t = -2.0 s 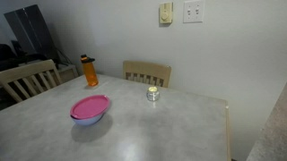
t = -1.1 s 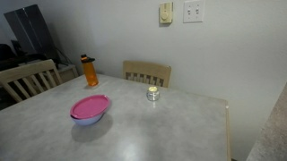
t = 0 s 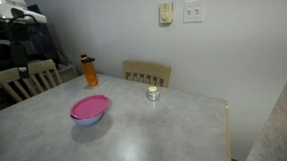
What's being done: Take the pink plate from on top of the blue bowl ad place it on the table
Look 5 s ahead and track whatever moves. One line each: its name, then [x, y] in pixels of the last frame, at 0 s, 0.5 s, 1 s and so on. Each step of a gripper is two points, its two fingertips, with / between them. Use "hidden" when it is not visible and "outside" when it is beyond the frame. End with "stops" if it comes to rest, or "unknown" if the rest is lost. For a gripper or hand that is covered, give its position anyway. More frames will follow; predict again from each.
gripper: [27, 77]/[26, 72] [52, 84]/[47, 79] [61, 87]/[54, 82] [63, 86]/[55, 81] [74, 88]/[73, 81] [79, 94]/[86, 87] [84, 101]/[93, 94] [90, 100]/[99, 94] [92, 99]/[101, 93] [94, 101]/[101, 96] [97, 99]/[99, 98]

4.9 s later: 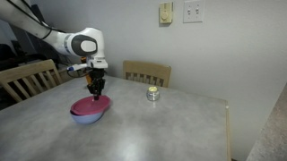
pink plate: [91, 105] [88, 106] [80, 103] [72, 100] [68, 92] [66, 90] [65, 96] [69, 97] [74, 101] [80, 107] [84, 109]
blue bowl: [87, 112] [85, 113] [83, 114] [82, 115] [82, 116] [82, 116] [82, 116] [82, 116] [85, 117] [88, 117] [88, 118]
gripper: [97, 100]/[99, 97] [98, 98]/[99, 97] [91, 97]/[92, 97] [82, 91]/[83, 91] [72, 80]/[73, 80] [68, 77]/[68, 76] [66, 86]/[65, 85] [69, 87]/[69, 86] [72, 90]/[71, 90] [79, 91]/[78, 91] [80, 91]/[77, 89]

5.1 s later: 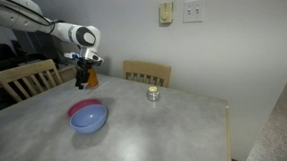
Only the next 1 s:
gripper: [81, 89]/[77, 87] [82, 75]/[77, 71] [76, 61]/[71, 58]

